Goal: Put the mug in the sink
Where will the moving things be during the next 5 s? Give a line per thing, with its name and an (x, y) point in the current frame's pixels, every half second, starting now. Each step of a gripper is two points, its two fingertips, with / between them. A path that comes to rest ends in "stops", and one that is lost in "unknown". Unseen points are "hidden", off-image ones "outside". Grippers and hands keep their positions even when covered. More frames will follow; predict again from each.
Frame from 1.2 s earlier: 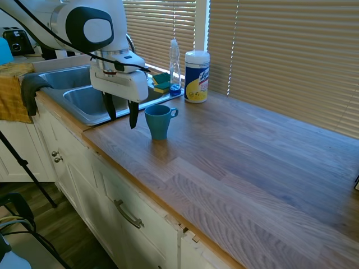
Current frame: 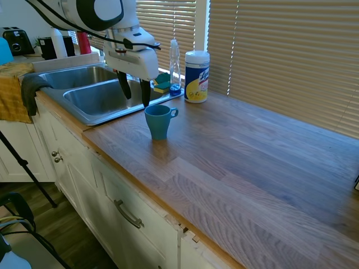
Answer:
teal mug: (159, 121) (159, 121) (159, 121) (159, 121) (158, 120) (152, 107) (138, 86) (123, 70) (120, 77) (128, 99) hidden
robot gripper: (129, 99)/(146, 107) (140, 109)/(156, 118) (142, 119)/(158, 127) (145, 120)/(155, 125) (146, 119)/(152, 122) (141, 106)/(145, 108) (127, 84)/(131, 85) (113, 68)/(117, 68) (111, 77)/(115, 76) (119, 98)/(123, 98) (123, 115)/(126, 115)

